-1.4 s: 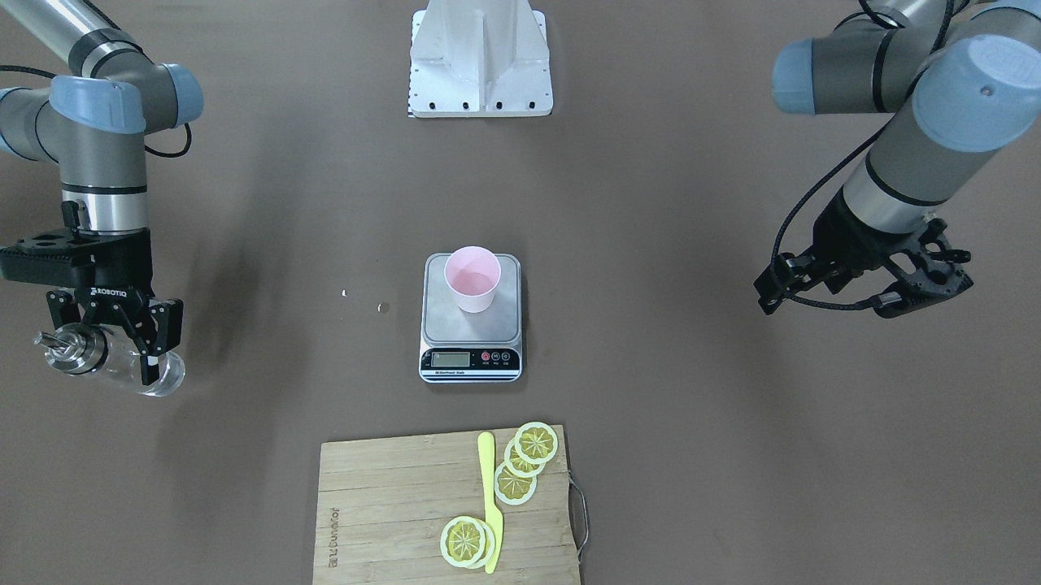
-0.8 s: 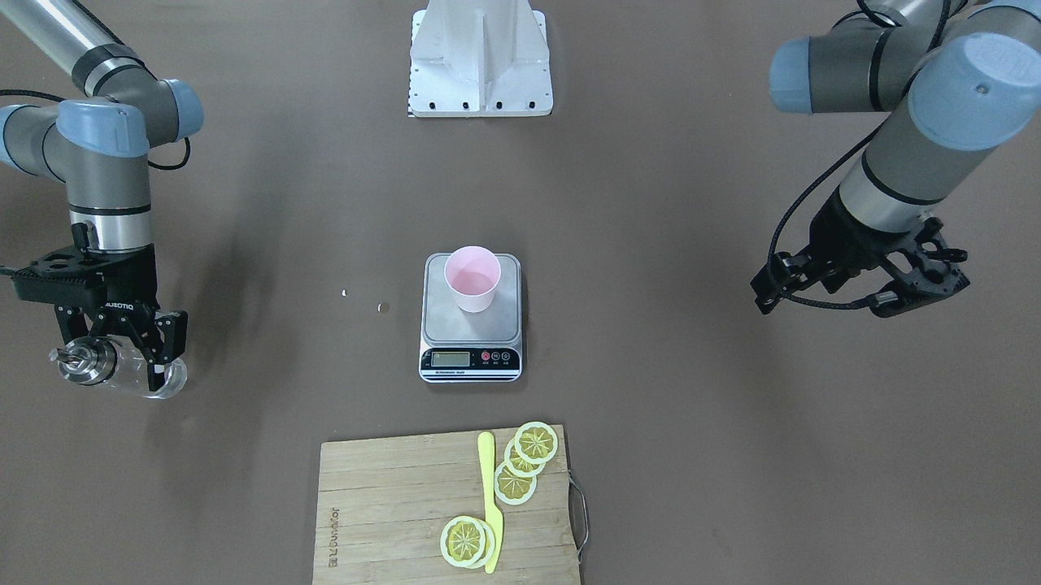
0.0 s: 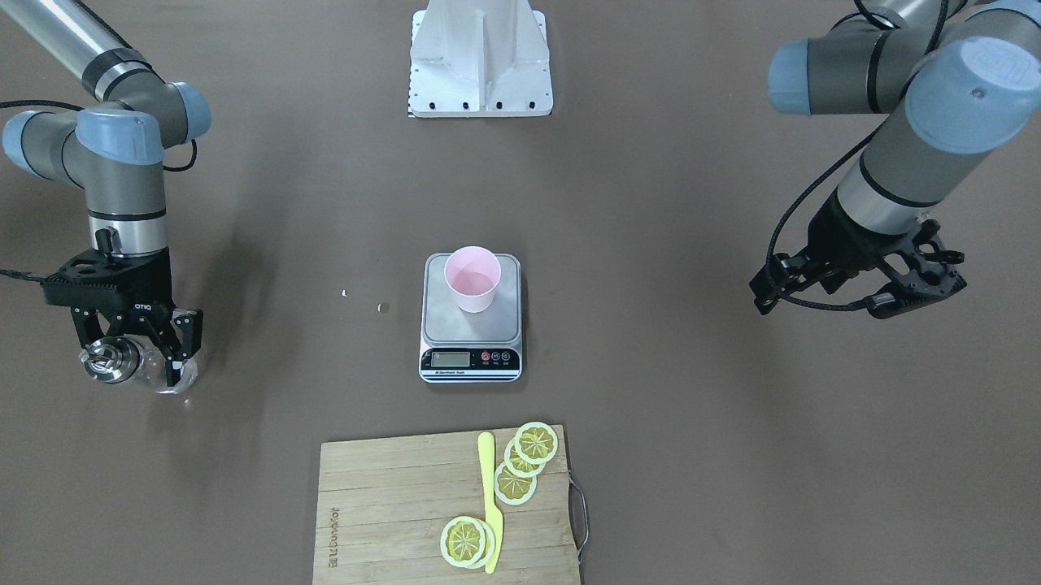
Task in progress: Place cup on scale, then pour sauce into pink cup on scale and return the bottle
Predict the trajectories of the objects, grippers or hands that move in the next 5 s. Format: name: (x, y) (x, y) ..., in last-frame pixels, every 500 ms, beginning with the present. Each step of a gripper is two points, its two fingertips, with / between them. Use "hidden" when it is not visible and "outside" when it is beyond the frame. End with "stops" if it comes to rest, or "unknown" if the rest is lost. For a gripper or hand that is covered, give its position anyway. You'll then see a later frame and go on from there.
robot's left gripper: (823, 288)/(762, 306) (823, 289)/(762, 307) (823, 289)/(762, 307) (822, 288)/(762, 306) (823, 288)/(762, 306) (822, 288)/(761, 305) (847, 296)/(783, 309) outside/(975, 301) outside outside outside
robot's right gripper: (163, 381)/(111, 376) (168, 377)/(105, 371) (173, 367)/(102, 361) (160, 329)/(89, 325) (165, 268)/(97, 269) (89, 218)/(19, 220) outside outside outside outside outside

